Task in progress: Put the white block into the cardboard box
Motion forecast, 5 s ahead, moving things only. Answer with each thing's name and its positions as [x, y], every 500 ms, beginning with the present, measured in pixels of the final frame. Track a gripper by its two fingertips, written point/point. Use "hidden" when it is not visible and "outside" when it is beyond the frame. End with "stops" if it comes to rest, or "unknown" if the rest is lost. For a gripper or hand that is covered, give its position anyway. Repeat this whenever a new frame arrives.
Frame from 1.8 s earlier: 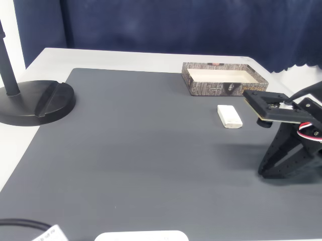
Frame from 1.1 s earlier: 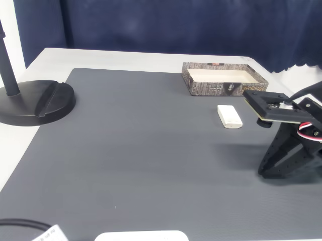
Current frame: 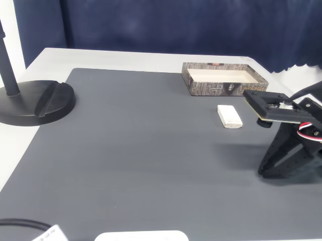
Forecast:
black robot gripper: [260, 173]/[264, 176] [262, 171]/[266, 175] [264, 169]/[267, 173] [260, 154]/[262, 157] [250, 129]/[252, 132] [244, 113]/[245, 115] [241, 108]/[243, 110] [238, 102]/[240, 105] [235, 101]/[238, 103] [232, 100]/[236, 101] [232, 101]/[237, 101]

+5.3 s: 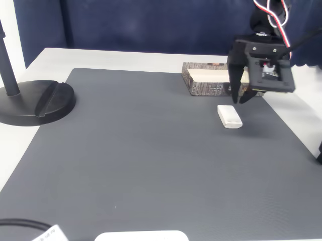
black robot gripper: [235, 103]/[241, 102] [234, 103]/[245, 103] [233, 102]/[248, 103] [231, 101]/[250, 103] [222, 99]/[247, 102] [220, 100]/[247, 103] [220, 102]/[247, 106] [220, 103]/[248, 107] [220, 106]/[247, 109] [220, 108]/[245, 111] [219, 111]/[244, 113]

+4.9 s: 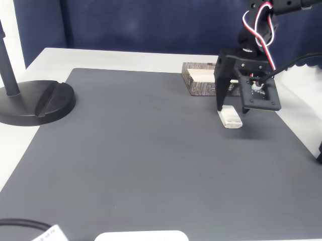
white block: [229, 116] [229, 116] [229, 116] [229, 117] [227, 117] [228, 118] [229, 112] [231, 82] [234, 68] [232, 63] [228, 64]
black robot gripper: [219, 110]/[244, 113] [219, 112]/[243, 114] [218, 113]/[241, 115] [217, 114]/[239, 115] [217, 116]/[236, 116] [218, 116]/[237, 116] [220, 110]/[238, 110] [222, 78]/[241, 80] [226, 64]/[242, 68] [227, 59]/[239, 65] [225, 59]/[234, 67]

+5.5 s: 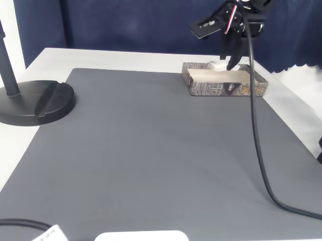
white block: [224, 66] [223, 67] [222, 69] [220, 74] [218, 77] [216, 79] stops
black robot gripper: [222, 60]/[228, 70] [222, 62]/[226, 71] [221, 64]/[223, 73] [220, 69]/[221, 78] [218, 72]/[220, 81] [216, 74]/[218, 82] [214, 73]/[218, 82] [213, 70]/[218, 81] [212, 62]/[219, 76] [213, 50]/[221, 67] [216, 31]/[226, 49]

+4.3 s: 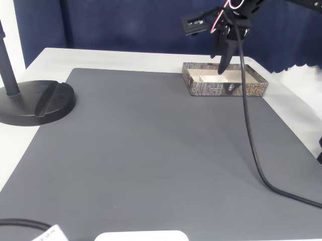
black robot gripper: [212, 58]/[219, 74] [215, 39]/[224, 56] [223, 41]/[232, 56] [235, 58]/[241, 68] [247, 74]/[251, 79] [252, 99]/[256, 102] [255, 125]/[259, 128] [258, 151]/[263, 155] [254, 158]/[258, 163] [254, 162]/[258, 166] [254, 164]/[259, 168]

